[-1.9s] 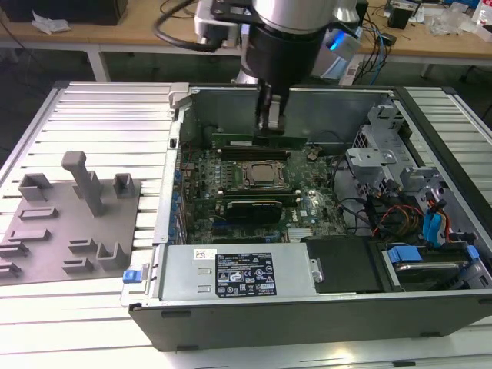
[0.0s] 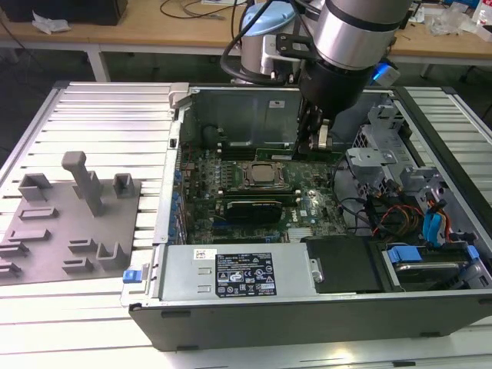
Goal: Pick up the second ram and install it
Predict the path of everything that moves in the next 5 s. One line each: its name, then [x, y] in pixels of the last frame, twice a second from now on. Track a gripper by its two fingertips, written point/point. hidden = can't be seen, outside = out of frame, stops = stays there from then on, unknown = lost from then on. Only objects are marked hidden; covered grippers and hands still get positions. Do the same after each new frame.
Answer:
green RAM stick: [298, 156] [293, 159] [288, 161] [282, 164] [277, 166] [273, 168] [266, 175] [264, 182] [263, 187] stops
robot gripper: [301, 159]/[311, 151] [295, 162]/[305, 153] [290, 164]/[299, 156] [284, 167]/[293, 159] [279, 169]/[287, 162] [274, 170]/[282, 163] [266, 178]/[274, 171] [263, 183]/[271, 177] [262, 188]/[269, 182] stops

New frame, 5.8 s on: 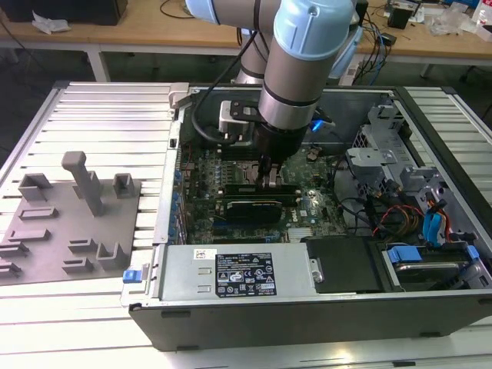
robot gripper: [260, 191]/[266, 184] [260, 189]/[266, 182] [260, 188]/[267, 180] [260, 187]/[268, 178] [262, 179]/[269, 171] [264, 171]/[271, 164] [272, 172]/[280, 165] [284, 179]/[292, 172] [287, 182]/[295, 175] [288, 184]/[295, 178] [286, 186]/[293, 180]

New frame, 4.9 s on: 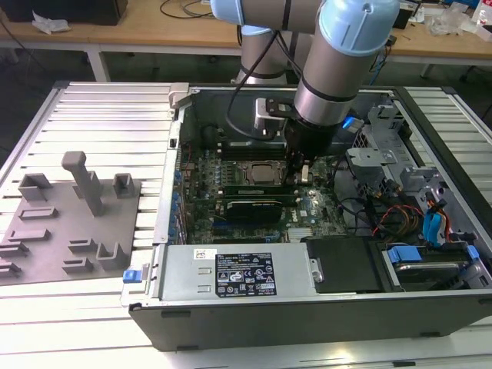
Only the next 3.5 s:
robot gripper: [288, 186]/[295, 181] [276, 184]/[283, 179] [254, 184]/[260, 178] [241, 185]/[247, 179] [236, 186]/[241, 181] [236, 186]/[241, 181] [238, 186]/[244, 180] [249, 179]/[255, 173]

